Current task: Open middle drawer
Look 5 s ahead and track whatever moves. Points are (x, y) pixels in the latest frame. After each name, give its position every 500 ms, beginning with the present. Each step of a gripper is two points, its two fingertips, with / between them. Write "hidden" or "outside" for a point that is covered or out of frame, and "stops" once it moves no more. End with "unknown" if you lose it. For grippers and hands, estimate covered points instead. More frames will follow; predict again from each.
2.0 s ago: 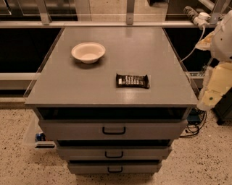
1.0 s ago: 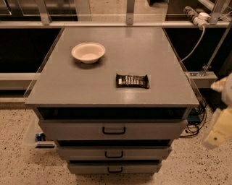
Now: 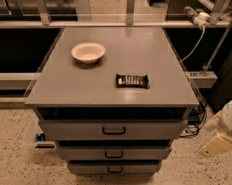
robot gripper: (204, 127)/(199, 152) (201, 136)/(199, 150) (198, 145)/(198, 149) (184, 155)/(185, 159) (171, 165)/(172, 168) (170, 166)/(171, 169) (163, 165)/(163, 169) (159, 160)/(159, 163) (156, 155)/(155, 157) (152, 150)/(150, 152) (148, 145)/(146, 148)

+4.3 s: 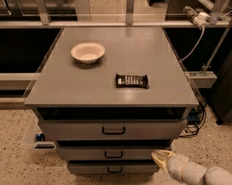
robot gripper: (153, 151)/(152, 154) (150, 146)/(148, 149) (146, 147)/(144, 150) (144, 142)/(142, 145) (143, 141)/(141, 144) (142, 141)/(140, 144) (141, 142)/(139, 145) (140, 140)/(138, 143) (138, 137)/(136, 140) (138, 138)/(135, 141) (136, 141)/(134, 143)

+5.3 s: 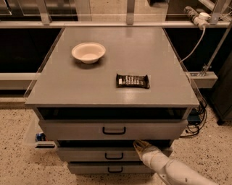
gray drawer with black handle: (114, 152) (114, 152) (114, 154) (114, 155) (114, 158) (114, 157) (114, 158) (114, 162) (114, 166) (114, 168) (114, 168)
robot gripper: (136, 141)/(134, 143) (134, 141)/(133, 144) (134, 143)/(132, 146) (134, 145)/(132, 149) (134, 148)/(133, 152) (137, 146)/(135, 149) (138, 146)/(136, 149) (137, 152)/(135, 155) (135, 158)/(133, 161) (137, 166)/(136, 169) (139, 167)/(137, 169)

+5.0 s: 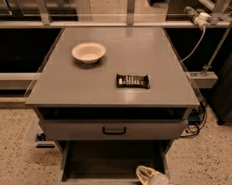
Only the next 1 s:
robot gripper: (139, 167)/(137, 169) (143, 161)/(138, 167) (145, 159)/(133, 174)

